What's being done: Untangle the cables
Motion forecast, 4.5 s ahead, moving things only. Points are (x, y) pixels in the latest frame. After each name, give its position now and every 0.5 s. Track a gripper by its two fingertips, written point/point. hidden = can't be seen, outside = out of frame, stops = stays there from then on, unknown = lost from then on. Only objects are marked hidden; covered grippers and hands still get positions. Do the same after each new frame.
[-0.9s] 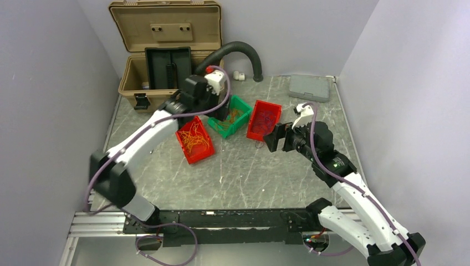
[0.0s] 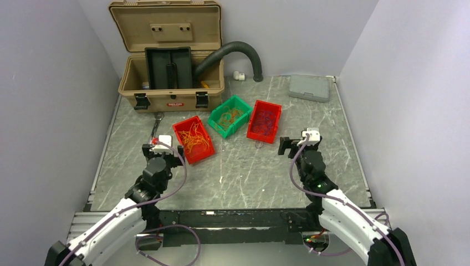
red bin with purple cables: (264, 121) (264, 121) (264, 121) (262, 127) (258, 137) (254, 146) stops
robot's left gripper: (158, 146)/(180, 147) (142, 140)/(164, 139) (141, 130)/(158, 129) (143, 129)/(164, 129) (139, 131)/(160, 130) (138, 131)/(159, 129) (138, 131)/(159, 129) (138, 131)/(159, 129) (138, 131)/(159, 129) (143, 129)/(164, 129)
robot's right gripper: (282, 137)/(303, 136) (296, 132)/(318, 133) (300, 127)/(322, 130) (296, 113)/(316, 116) (294, 108)/(302, 106) (321, 120)/(329, 114) (322, 101)/(334, 98) (309, 95)/(327, 101) (304, 93)/(328, 101) (289, 114)/(310, 120)

